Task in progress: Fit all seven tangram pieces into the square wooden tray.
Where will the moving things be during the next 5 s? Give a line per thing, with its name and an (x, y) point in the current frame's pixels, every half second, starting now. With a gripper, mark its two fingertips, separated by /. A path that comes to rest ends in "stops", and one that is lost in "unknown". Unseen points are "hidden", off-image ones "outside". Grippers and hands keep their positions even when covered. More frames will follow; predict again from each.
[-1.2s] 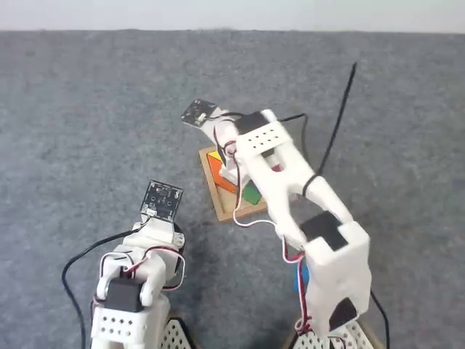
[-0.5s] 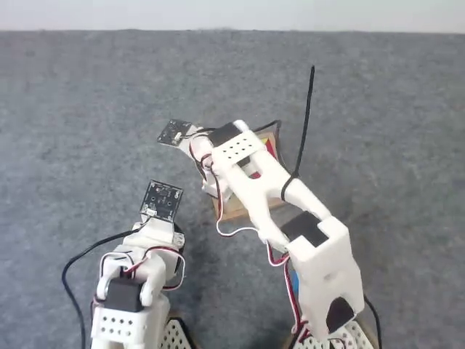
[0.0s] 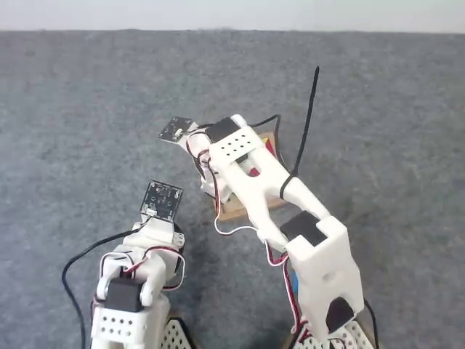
right gripper: (226, 204)/(237, 191) (225, 205)/(238, 188) (228, 193)/(242, 179) (264, 206)/(277, 192) (293, 256)/(299, 238) (306, 283)/(306, 263) (306, 287)/(303, 267) (305, 286)/(302, 269) (304, 284)/(301, 269) (301, 275)/(299, 261) (293, 246)/(292, 232)

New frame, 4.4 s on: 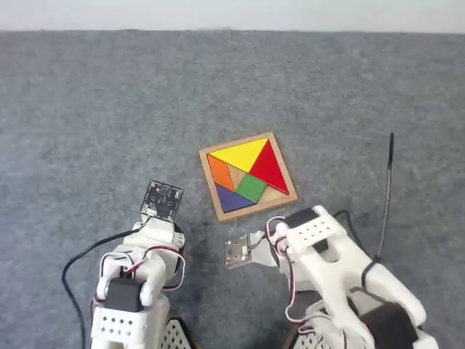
small blue triangle piece: hidden hidden hidden (280, 198) hidden (271, 193) stops
right gripper: (302, 281)/(300, 267) (295, 252)/(293, 238) (287, 222)/(286, 209) (279, 199)/(278, 187) (275, 196)/(273, 183) (273, 199)/(271, 186) (273, 195)/(271, 180) (276, 181)/(281, 168) (296, 198)/(307, 187) (312, 226)/(323, 219) (324, 251)/(334, 247)

